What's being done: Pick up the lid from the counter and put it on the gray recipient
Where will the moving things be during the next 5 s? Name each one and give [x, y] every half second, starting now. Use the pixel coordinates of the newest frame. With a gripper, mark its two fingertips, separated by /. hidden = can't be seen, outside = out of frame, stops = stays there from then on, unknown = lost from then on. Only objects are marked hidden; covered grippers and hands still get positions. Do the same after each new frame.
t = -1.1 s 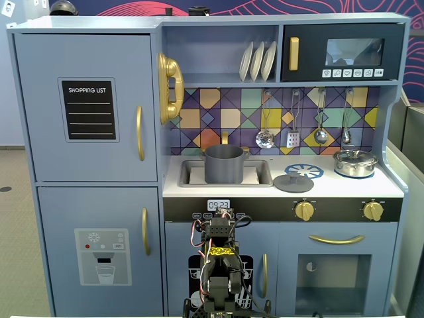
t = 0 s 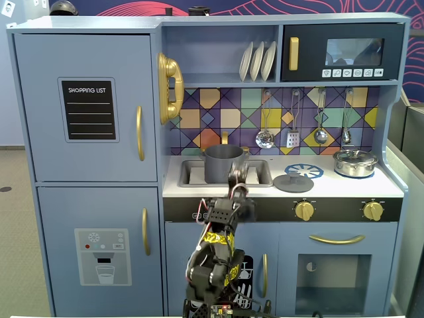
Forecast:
gray pot lid: [293, 183] [293, 183] [293, 183] [293, 183] [293, 183] [298, 182] [280, 156] [240, 138] [226, 145] [224, 149] [225, 150]
black robot gripper: [243, 207]/[250, 207] [265, 192]/[278, 185] [279, 187]/[294, 178] [286, 184]/[299, 180] [290, 180]/[303, 178] [295, 176]/[303, 176] [278, 153]/[285, 152] [237, 134]/[244, 134] [222, 139]/[229, 139] [220, 143]/[227, 143] [220, 144]/[227, 144]

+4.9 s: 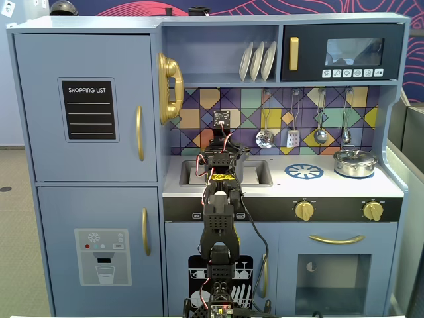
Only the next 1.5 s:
black robot gripper: [221, 144]/[227, 144] [216, 144]/[228, 144] [213, 172]/[226, 172] [218, 210]/[225, 210]

